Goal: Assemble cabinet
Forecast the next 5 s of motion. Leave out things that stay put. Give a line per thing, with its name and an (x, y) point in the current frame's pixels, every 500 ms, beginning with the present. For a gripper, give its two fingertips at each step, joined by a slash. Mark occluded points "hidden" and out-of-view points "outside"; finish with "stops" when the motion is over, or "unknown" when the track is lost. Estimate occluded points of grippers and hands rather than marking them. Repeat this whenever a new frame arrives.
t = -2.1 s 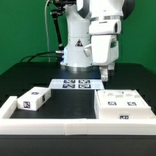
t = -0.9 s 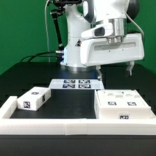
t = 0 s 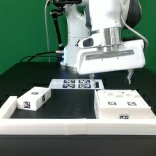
white cabinet body with doors: (121, 104) (121, 104) (121, 104) (119, 103) (115, 101) (116, 96) (118, 92) (119, 92) (119, 93) (121, 95) (121, 95)
gripper: (99, 89)/(125, 86) (100, 103)/(127, 99) (100, 107)/(127, 103) (106, 106)/(119, 104) (108, 102)/(108, 102) (110, 84)/(110, 84) (114, 72)/(114, 72) (115, 70)/(115, 70) (118, 62)/(118, 62) (120, 64)/(123, 63) (95, 72)/(118, 69)

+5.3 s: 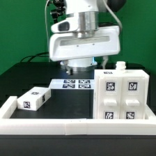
white rectangular cabinet top: (35, 98) (35, 98) (35, 98) (35, 98) (35, 98) (35, 98) (36, 98) (43, 93) (59, 80) (83, 62) (93, 56)
gripper: (71, 75)/(97, 72) (58, 75)/(85, 72) (49, 76)/(76, 76) (48, 78)/(72, 78) (26, 83)/(51, 84) (21, 89)/(46, 91) (21, 98)/(46, 100) (28, 99)/(45, 100) (46, 86)/(64, 86) (73, 63)/(93, 62) (84, 58)/(105, 56)

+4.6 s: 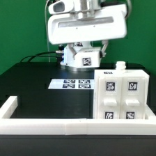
white rectangular cabinet top: (88, 58) (94, 56) (107, 54) (115, 56) (120, 57) (124, 58) (125, 61) (125, 62) (124, 62) (123, 62) (122, 62)
gripper: (78, 60)/(98, 58) (84, 58)/(105, 56) (93, 56)/(116, 54) (97, 57)/(120, 56) (106, 59)/(128, 57) (110, 60)/(133, 58) (111, 65)/(134, 63) (111, 64)/(133, 63) (111, 65)/(133, 63) (111, 65)/(134, 63) (113, 65)/(134, 63)

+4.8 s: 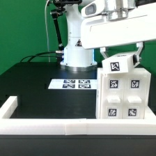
white cabinet body with doors: (123, 94) (122, 94) (121, 94) (119, 94) stops
gripper: (112, 65)/(134, 63) (115, 65)/(132, 63) (117, 65)/(129, 63) (120, 65)/(123, 64) (125, 64)/(118, 66) (126, 56)/(118, 56) (126, 53)/(120, 52) (118, 52)/(131, 47) (114, 51)/(140, 43) (112, 52)/(146, 44) (112, 53)/(140, 46)

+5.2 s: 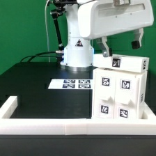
white cabinet body with doors: (119, 94) (119, 94) (119, 94) (118, 94) (118, 94) (118, 94) (119, 94) (119, 94) (120, 94) (122, 93) (122, 93)
gripper: (110, 55)/(135, 49) (111, 59)/(128, 52) (112, 65)/(127, 58) (113, 64)/(125, 60) (109, 64)/(128, 60) (107, 64)/(130, 60) (107, 63)/(130, 60) (112, 63)/(130, 61) (115, 62)/(126, 62) (119, 61)/(123, 62) (122, 58)/(127, 59)

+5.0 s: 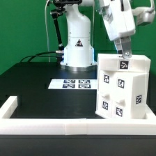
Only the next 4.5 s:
white cabinet body with doors: (122, 93) (122, 93) (122, 93) (122, 93) (122, 93) (122, 93) (122, 93) (122, 93) (122, 93) (119, 94)
white rectangular cabinet top: (124, 63) (124, 63) (124, 63) (124, 63) (124, 63) (124, 63) (124, 63) (124, 63) (122, 63) (120, 63)
gripper: (122, 58)/(127, 59) (124, 49)/(130, 47) (118, 50)/(142, 47) (115, 51)/(147, 46) (113, 53)/(144, 47) (115, 53)/(140, 47) (121, 59)/(131, 53) (124, 64)/(123, 57) (123, 64)/(123, 59) (117, 64)/(123, 59)

